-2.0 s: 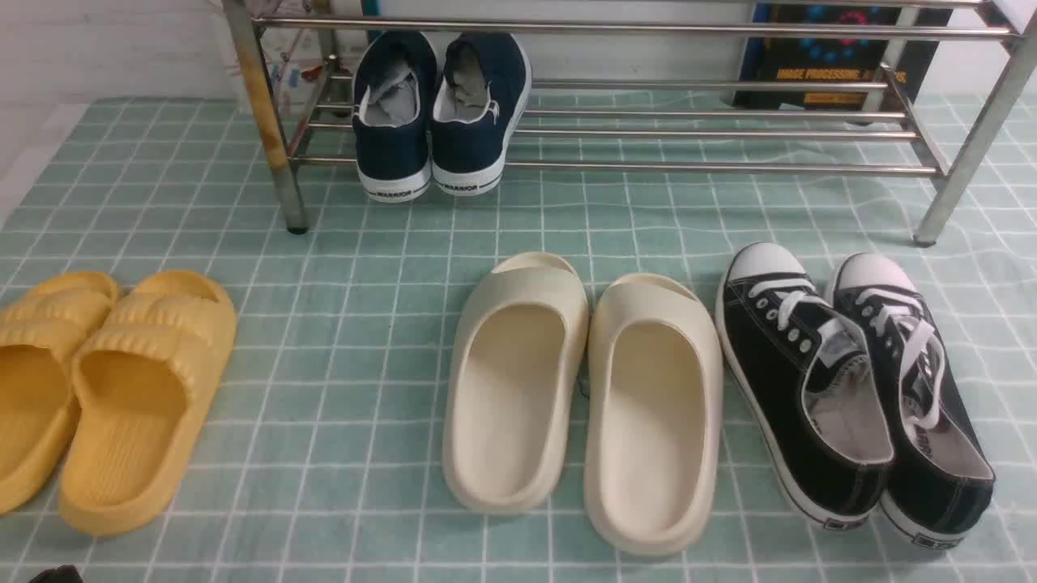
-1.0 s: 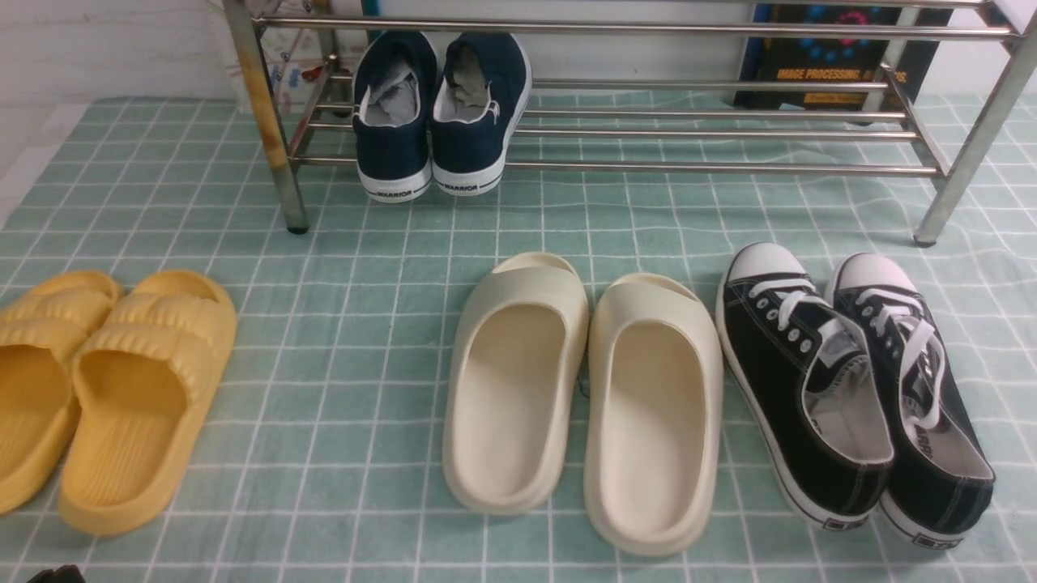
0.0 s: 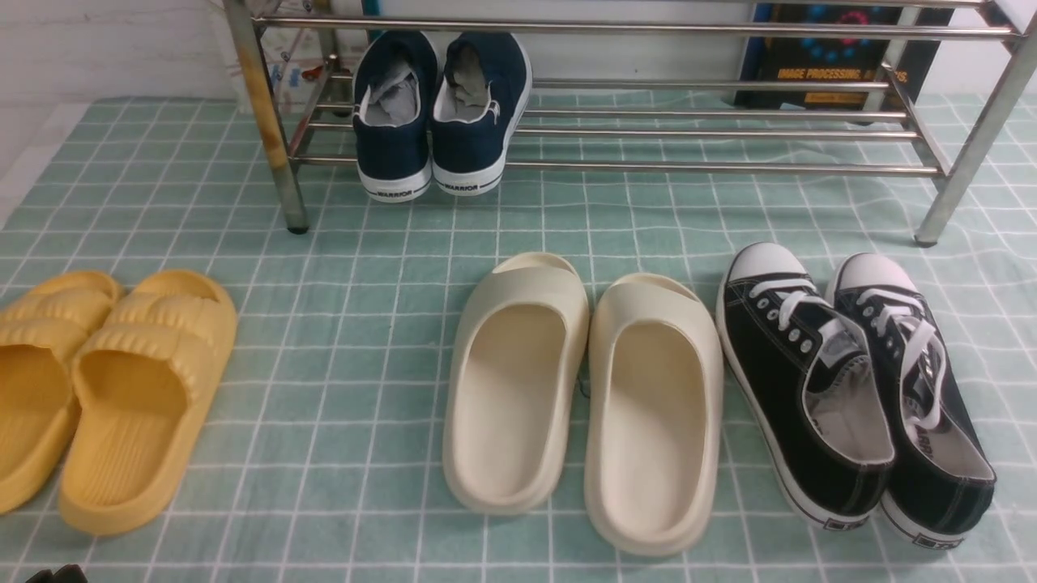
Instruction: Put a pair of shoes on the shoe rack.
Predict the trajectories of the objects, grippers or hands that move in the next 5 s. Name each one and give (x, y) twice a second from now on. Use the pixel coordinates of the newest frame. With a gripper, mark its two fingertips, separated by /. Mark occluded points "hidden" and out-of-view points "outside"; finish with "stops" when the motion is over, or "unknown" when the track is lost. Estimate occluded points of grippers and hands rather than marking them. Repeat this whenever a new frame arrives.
black canvas sneaker: (805, 389) (805, 389) (805, 389) (847, 321) (802, 214) (762, 142) (729, 117) (720, 117) stops
robot's right gripper: outside (895, 404)/(917, 393) (793, 473)/(842, 449) (848, 417)/(851, 415) (807, 279)/(810, 278) (755, 194)/(757, 193) (725, 161)/(727, 160) (717, 154)/(726, 150) (738, 116)/(786, 96) (770, 193)/(770, 193) (735, 190)/(736, 189)

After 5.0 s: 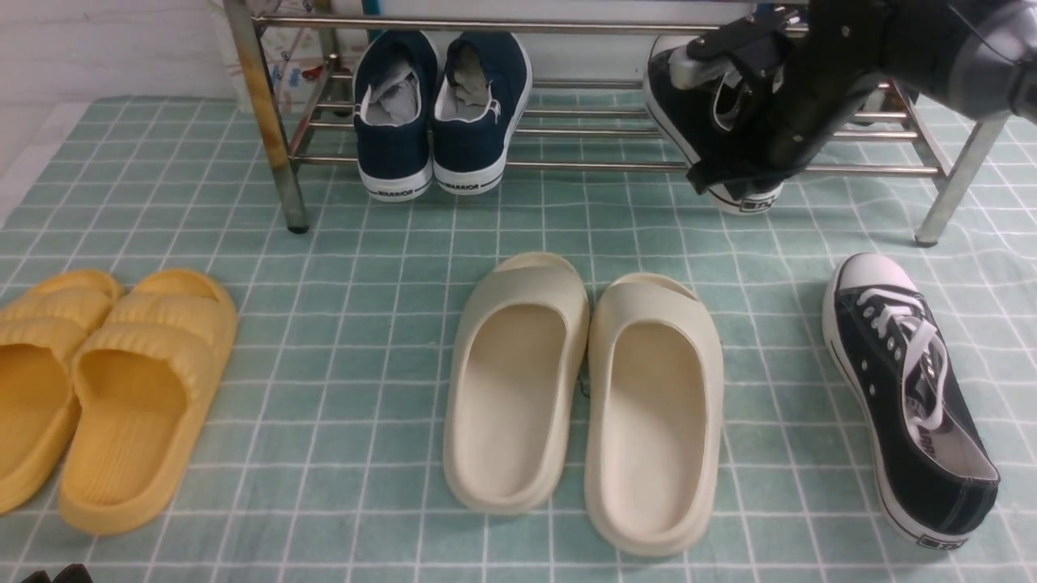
black canvas sneaker: (716, 123) (719, 123) (721, 123) (721, 123) (722, 123) (723, 123) (722, 123) (719, 123) (692, 99) (682, 104) (683, 104)
black canvas sneaker: (911, 402) (911, 402) (911, 402) (909, 402) (922, 347) (940, 225) (883, 175) (818, 146) (797, 113) (776, 120) (785, 119)
robot's right gripper: (735, 190)/(736, 189) (755, 171)/(817, 145) (874, 299)/(933, 277) (873, 468)/(930, 449) (922, 482)/(925, 481) (925, 300)/(928, 299) (879, 222)/(882, 221) (791, 191)/(793, 190) (780, 158)/(782, 157) (747, 159)/(749, 158) (807, 151)/(809, 149)

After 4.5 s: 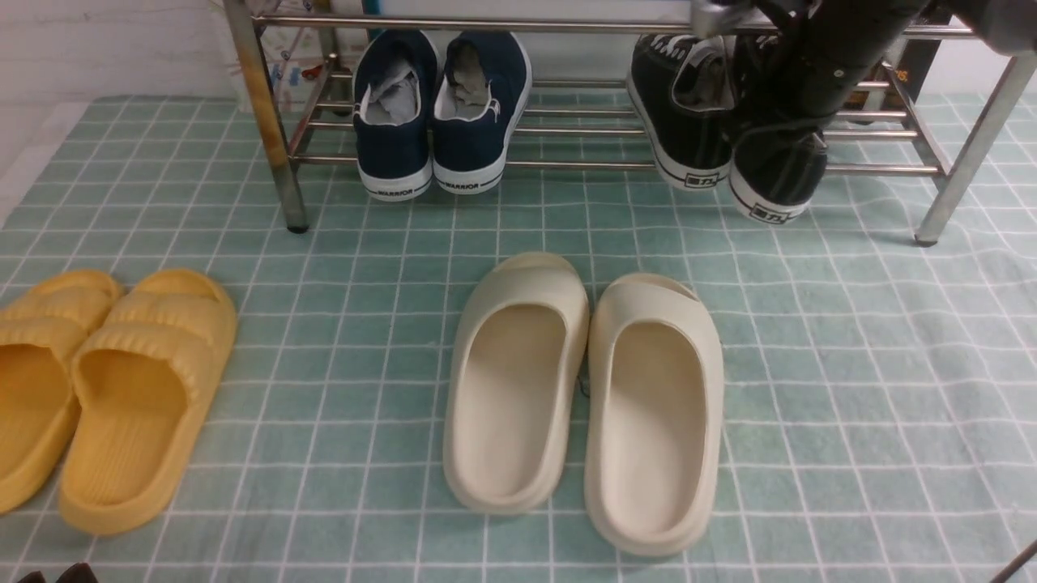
black canvas sneaker: (776, 120) (785, 119) (794, 118) (786, 114) (784, 112) (784, 112) (788, 105) (786, 100) (784, 103) (782, 109) (781, 112)
robot's right gripper: (747, 159)/(749, 158) (807, 151)/(809, 149) (785, 170)/(787, 169) (772, 154)/(775, 152) (769, 127)/(815, 105) (862, 154)/(863, 153) (807, 191)/(807, 191) (793, 182)/(805, 178) (889, 66)/(933, 51) outside outside

